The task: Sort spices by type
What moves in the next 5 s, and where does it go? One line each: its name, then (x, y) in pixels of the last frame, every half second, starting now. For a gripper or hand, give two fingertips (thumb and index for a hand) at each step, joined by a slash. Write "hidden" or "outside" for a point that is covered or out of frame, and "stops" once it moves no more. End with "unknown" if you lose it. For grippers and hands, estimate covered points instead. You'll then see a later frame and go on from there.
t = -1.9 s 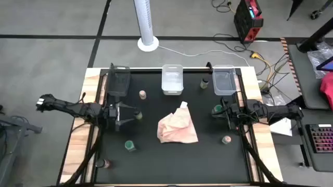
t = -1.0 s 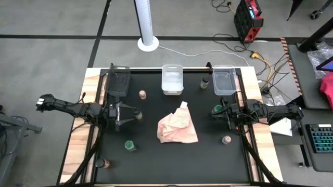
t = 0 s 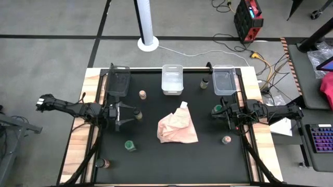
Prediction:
left gripper: (136, 108)/(135, 119) (135, 106)/(134, 117) (134, 105)/(134, 116) (134, 103)/(134, 113) (134, 99)/(135, 110) (134, 96)/(136, 106) (140, 95)/(143, 105) (144, 99)/(145, 110) (144, 103)/(144, 114) (143, 104)/(143, 116) (141, 106)/(140, 117)
right gripper: (212, 114)/(212, 116) (212, 114)/(212, 116) (212, 112)/(212, 114) (212, 109)/(212, 111) (212, 110)/(212, 112) (211, 112)/(211, 113) (206, 114)/(206, 116) (206, 110)/(206, 112) (207, 106)/(207, 108) (206, 103)/(206, 105) (209, 102)/(209, 104)

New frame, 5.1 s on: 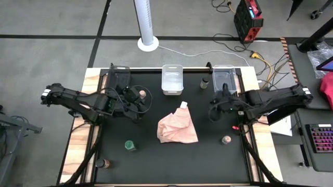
green-capped spice jar: (216, 111) (216, 111) (216, 111) (216, 111) (216, 111) (208, 105) (192, 100) (183, 86) (176, 75) (174, 80) (174, 81)
left gripper: (140, 106)/(139, 117) (140, 107)/(139, 118) (139, 107)/(138, 118) (139, 107)/(138, 118) (139, 107)/(138, 118) (139, 107)/(138, 118) (138, 108)/(136, 119) (134, 107)/(131, 118) (131, 106)/(127, 117) stops
right gripper: (210, 102)/(210, 104) (212, 105)/(212, 111) (213, 105)/(213, 116) (214, 106)/(214, 117) (215, 108)/(215, 115) (208, 101)/(207, 109) (193, 96)/(191, 104) (185, 83)/(182, 90) (178, 73)/(175, 79) (176, 77)/(173, 84) (176, 78)/(172, 84)
human hand: outside outside outside outside outside outside outside outside (201, 186)/(198, 177) (195, 185)/(191, 177) (194, 185)/(189, 178)

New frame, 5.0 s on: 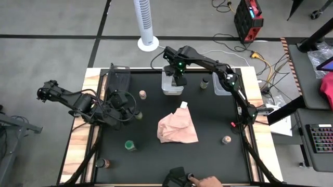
human hand: (194, 185)/(189, 178) (194, 185)/(189, 178) (194, 185)/(189, 177) (193, 185)/(189, 175) (192, 184)/(187, 172) (193, 184)/(189, 171) (195, 184)/(192, 170) outside outside outside (197, 186)/(195, 182)

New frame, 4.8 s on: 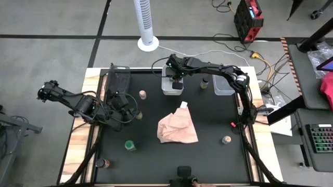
left gripper: (131, 108)/(127, 118) (131, 108)/(127, 118) (131, 108)/(128, 119) (132, 109)/(129, 120) (136, 114)/(132, 125) (140, 117)/(136, 128) (144, 121)/(140, 131) (150, 120)/(146, 131) (155, 120)/(151, 131) (157, 120)/(154, 131) (157, 120)/(155, 131)
right gripper: (174, 72)/(171, 82) (175, 72)/(172, 82) (176, 71)/(173, 82) (178, 75)/(175, 86) (185, 87)/(183, 98) (190, 97)/(190, 108) (195, 108)/(197, 118) (197, 109)/(200, 120) (199, 111)/(203, 121) (201, 114)/(205, 125) (202, 117)/(207, 128)

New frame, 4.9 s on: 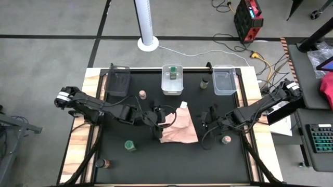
left gripper: (158, 120)/(156, 131) (153, 120)/(151, 130) (149, 114)/(147, 124) (143, 101)/(145, 110) (139, 91)/(143, 99) (139, 92)/(144, 102) (140, 92)/(144, 101) (140, 92)/(144, 101) (141, 93)/(143, 100) stops
right gripper: (202, 117)/(207, 128) (202, 117)/(207, 128) (202, 115)/(205, 125) (200, 108)/(203, 119) (199, 103)/(201, 113) stops

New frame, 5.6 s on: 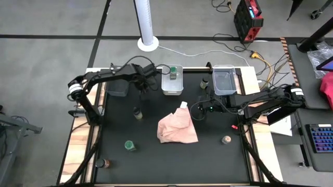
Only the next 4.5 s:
pink-capped spice jar: hidden hidden (143, 95) (143, 95) (143, 95) (142, 93) (141, 88) (140, 83) (139, 79) hidden
left gripper: (142, 89)/(144, 96) (142, 89)/(145, 97) (140, 91)/(144, 101) (140, 92)/(144, 102) (141, 93)/(144, 100) (141, 91)/(143, 96) (140, 86)/(142, 91) (139, 81)/(142, 85) (131, 75)/(134, 79) (116, 72)/(120, 75)

